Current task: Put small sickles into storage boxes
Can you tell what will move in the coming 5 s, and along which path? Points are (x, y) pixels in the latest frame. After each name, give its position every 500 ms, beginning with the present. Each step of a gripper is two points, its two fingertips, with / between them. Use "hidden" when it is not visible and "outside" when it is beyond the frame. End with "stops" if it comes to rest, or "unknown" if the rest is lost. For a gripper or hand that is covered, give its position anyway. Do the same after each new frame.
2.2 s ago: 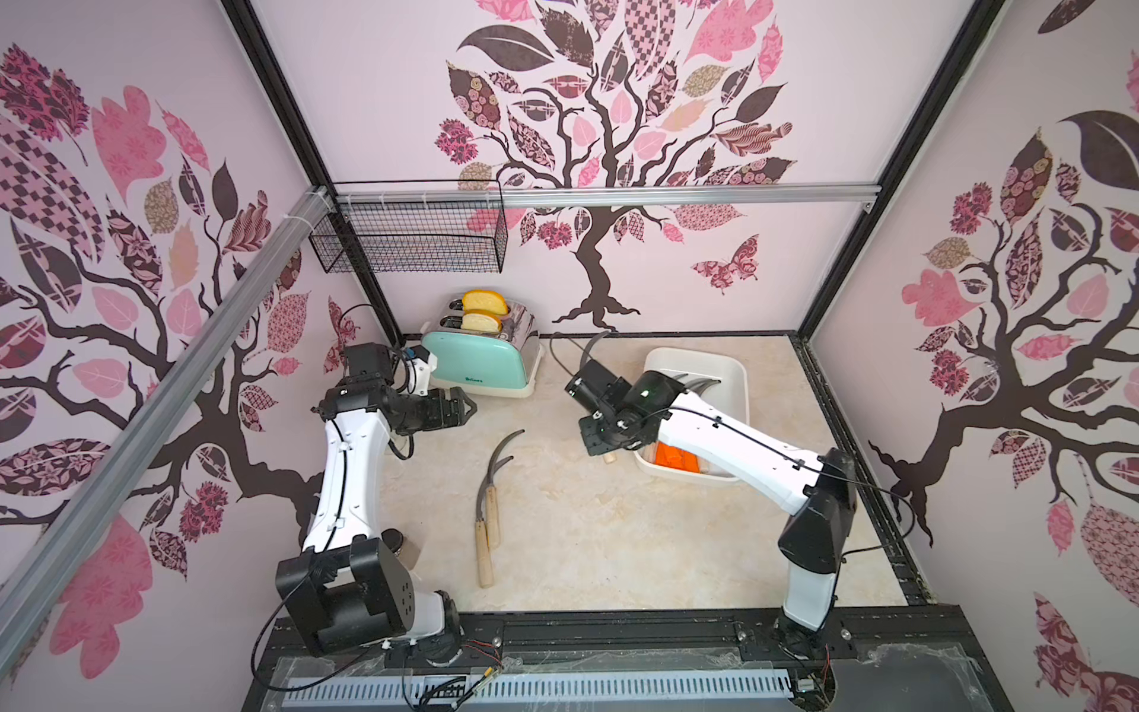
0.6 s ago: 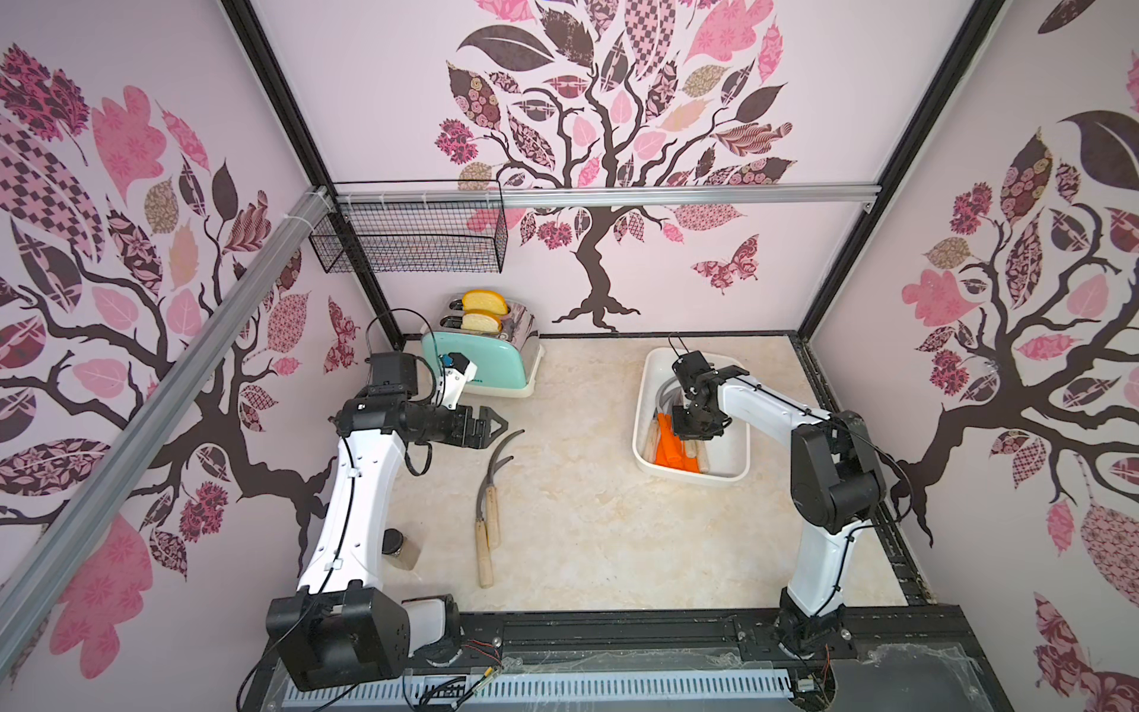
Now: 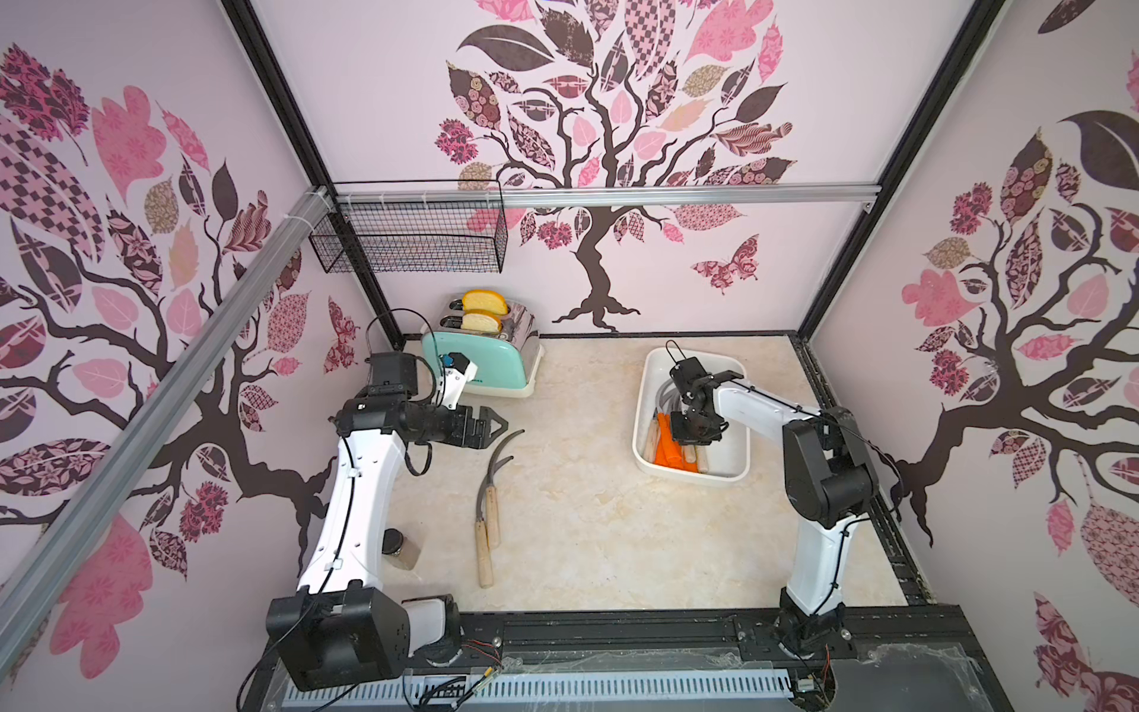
robot's left gripper: (469, 420)/(506, 426) (472, 422)/(508, 430) (474, 434)/(507, 446) (473, 438)/(506, 450) (471, 436)/(506, 442) (469, 427)/(505, 431) (466, 426)/(504, 430) (460, 426)/(499, 427) (446, 422)/(487, 419) (431, 428)/(472, 421) (422, 432)/(465, 426)
robot's right gripper: (682, 442)/(691, 442) (681, 441)/(699, 440) (685, 423)/(706, 422) (674, 386)/(697, 385) (621, 421)/(644, 417) (591, 454)/(615, 447) (574, 471)/(597, 464) (530, 503)/(552, 493) (505, 509)/(526, 498) (497, 514)/(517, 502) (479, 516)/(498, 505)

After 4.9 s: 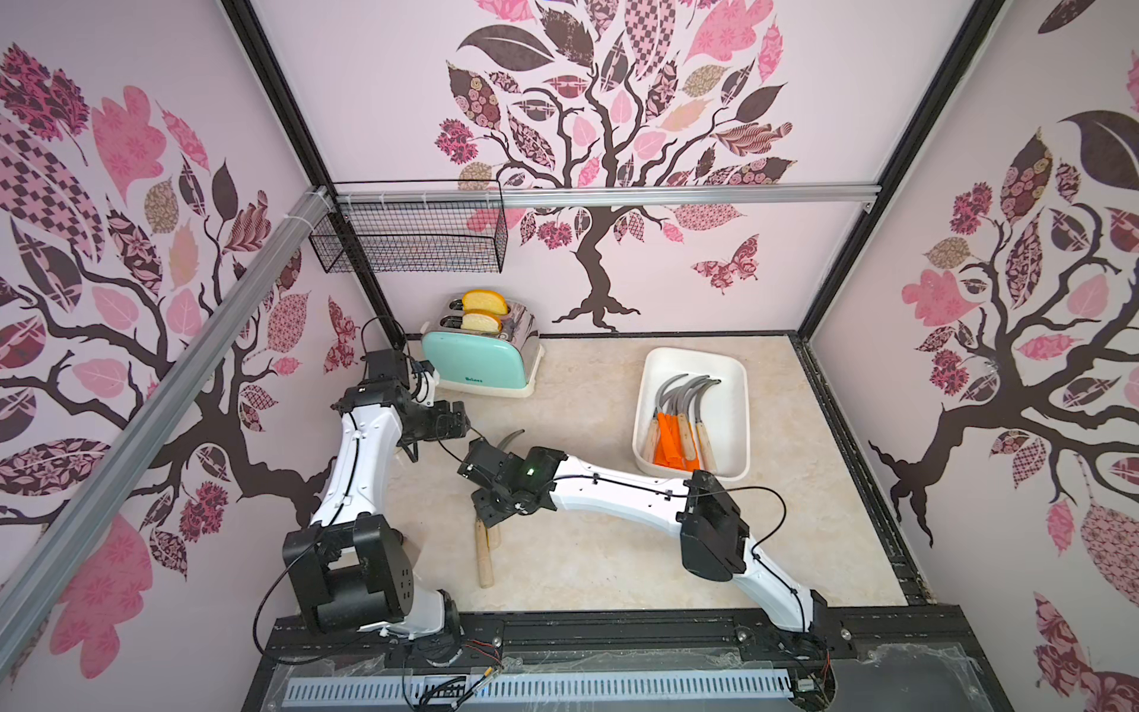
robot's right gripper: (479, 513)/(499, 502) (483, 518)/(500, 509) (486, 516)/(504, 507) (481, 514)/(499, 505) (485, 515)/(503, 506) (493, 512)/(509, 503) (501, 511)/(515, 503) (504, 511)/(516, 503) (511, 513)/(520, 505) stops

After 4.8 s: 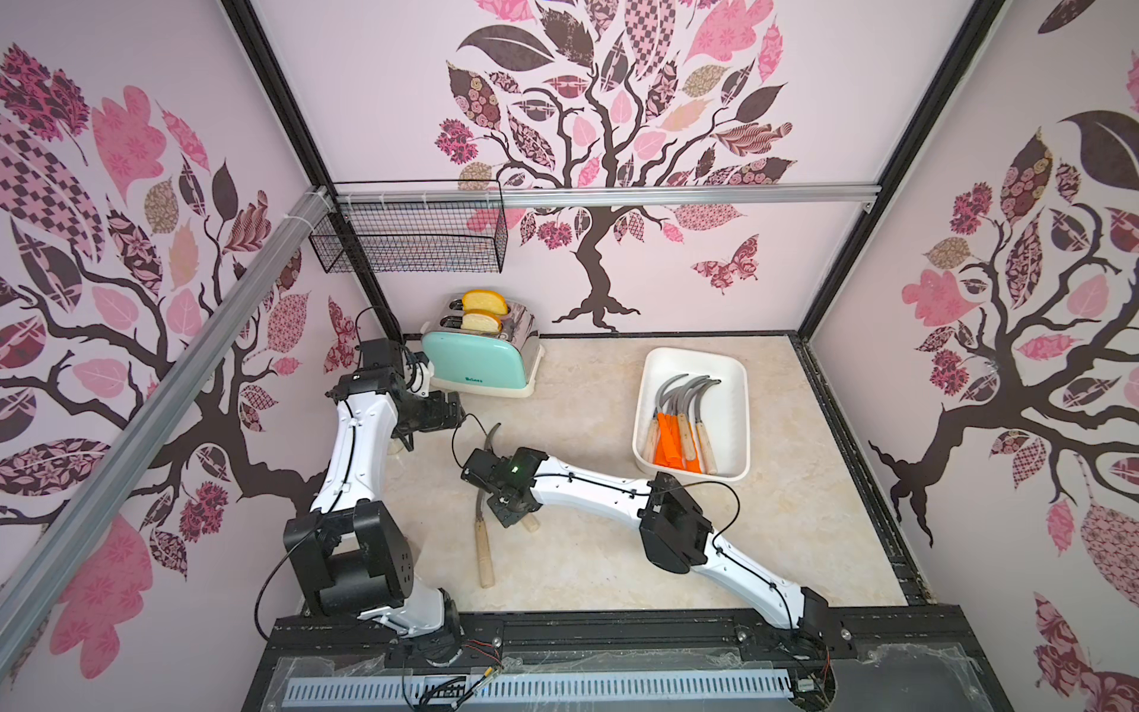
small sickle with wooden handle: (504, 479) (510, 469) (532, 458) (561, 445) (594, 426) (651, 401) (679, 410) (698, 418) stops
robot's left gripper: (420, 424)/(462, 417) (419, 426)/(462, 417) (420, 426)/(462, 418) (422, 427)/(464, 418) (425, 427)/(467, 419) (442, 426)/(483, 422) (447, 426)/(488, 425) (449, 428)/(490, 427) (448, 430)/(489, 430) (446, 438)/(487, 438) (446, 442)/(487, 441)
robot's right gripper: (512, 509)/(520, 503) (518, 502)/(527, 495) (533, 507)/(542, 500) (560, 483)/(569, 477) (593, 453)/(603, 449) (645, 428)/(655, 426) (669, 433)/(679, 433) (687, 431)/(697, 431) (696, 432)/(706, 432) (695, 436)/(705, 437) (696, 443)/(706, 443)

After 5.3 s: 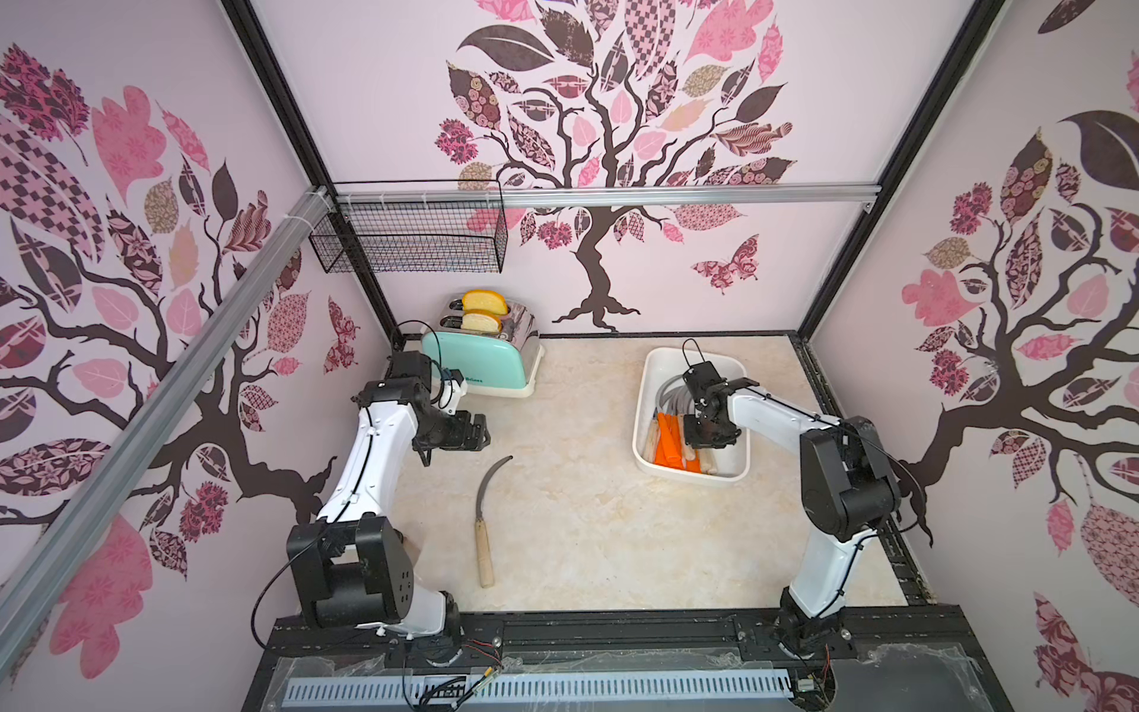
robot's left gripper: (446, 442)/(487, 441) (445, 451)/(487, 450) (446, 464)/(487, 467) (446, 453)/(488, 460) (448, 425)/(485, 427) (448, 459)/(489, 464) (453, 478)/(490, 487) (454, 490)/(489, 503) (436, 468)/(476, 475) (402, 408)/(452, 406) (382, 424)/(433, 412)
robot's right gripper: (697, 443)/(707, 443) (695, 442)/(711, 442) (693, 438)/(714, 438) (693, 417)/(715, 418) (658, 423)/(680, 423) (640, 450)/(662, 449) (617, 463)/(639, 461) (596, 471)/(618, 467) (554, 500)/(576, 492) (506, 524)/(530, 514) (474, 545)/(497, 533)

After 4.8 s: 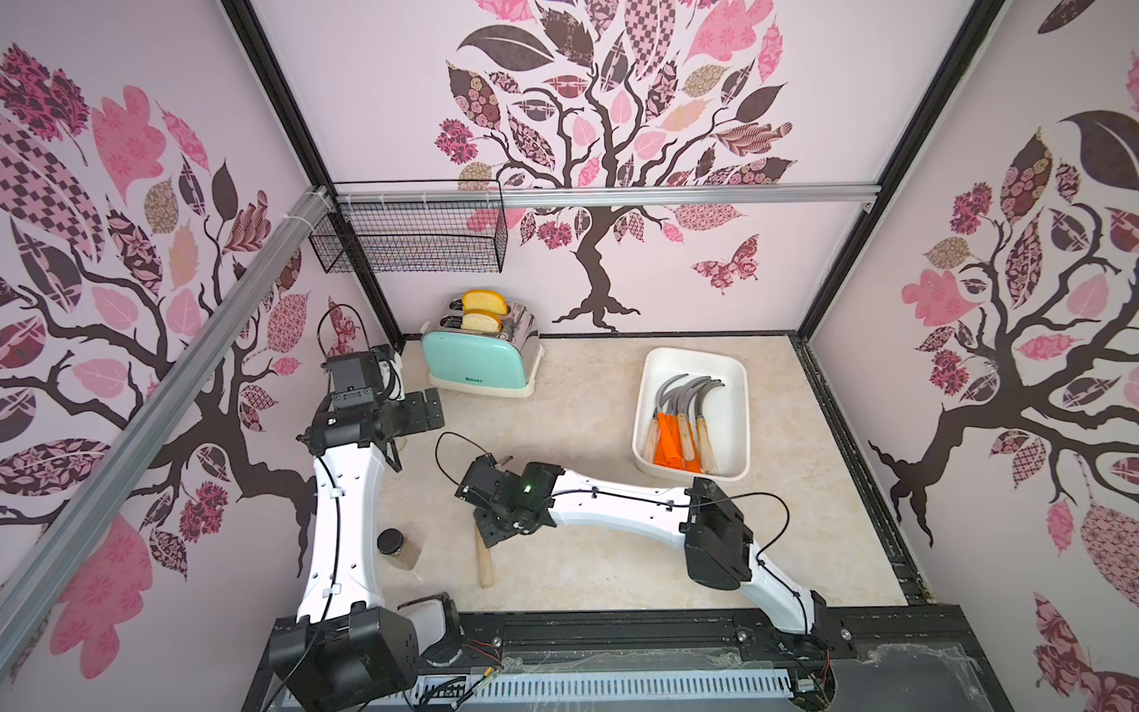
robot's right gripper: (483, 533)/(507, 522) (474, 556)/(497, 543) (476, 557)/(498, 544) (473, 561)/(495, 547) (478, 561)/(497, 548) (480, 560)/(499, 548) (484, 560)/(500, 549) (490, 557)/(499, 550) (490, 557)/(499, 550) (495, 554)/(504, 547) (511, 546)/(519, 539)

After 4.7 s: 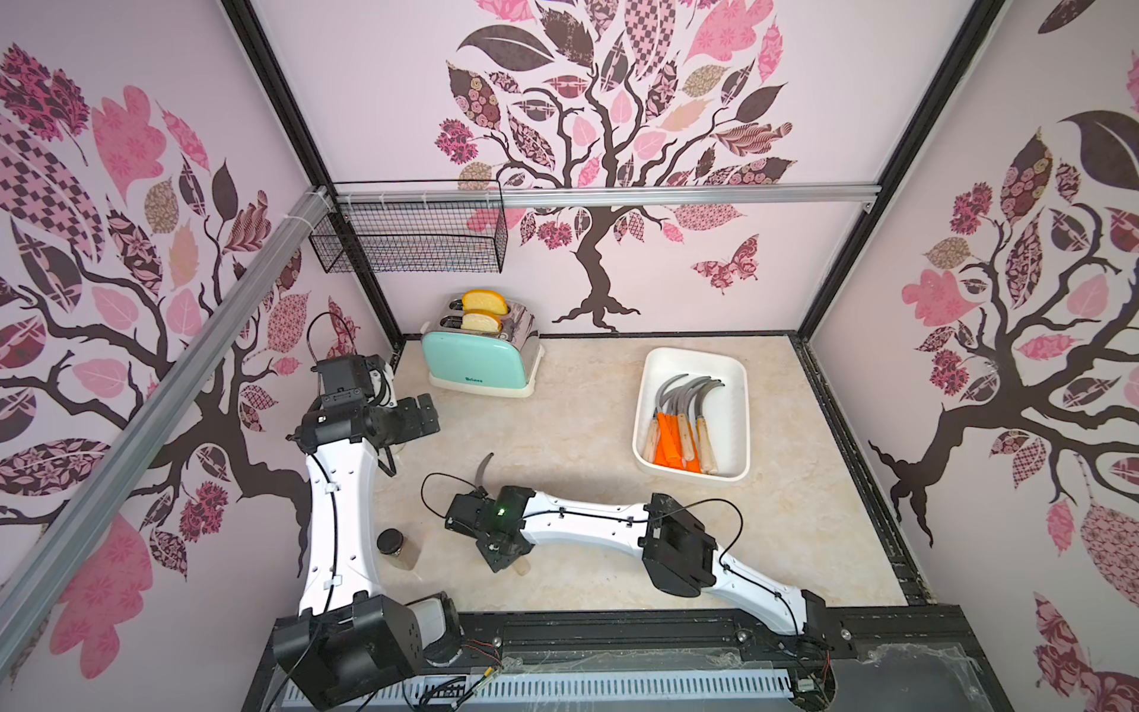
small sickle with wooden handle: (495, 514) (509, 506) (522, 497) (579, 453) (645, 400) (670, 394) (685, 397) (686, 398) (690, 403) (689, 410) (689, 419)
robot's left gripper: (385, 430)/(435, 415) (384, 420)/(433, 404) (385, 420)/(433, 404) (418, 420)/(463, 411) (460, 415)/(502, 416) (496, 411)/(536, 423) (499, 406)/(538, 420) (496, 409)/(536, 424) stops
robot's right gripper: (504, 552)/(513, 545) (513, 543)/(522, 535) (532, 534)/(541, 526) (580, 485)/(590, 480) (646, 428)/(657, 427) (661, 425)/(672, 425) (673, 422)/(684, 422) (672, 420)/(683, 421) (678, 424)/(688, 426) (677, 427)/(686, 428) (675, 438)/(685, 439)

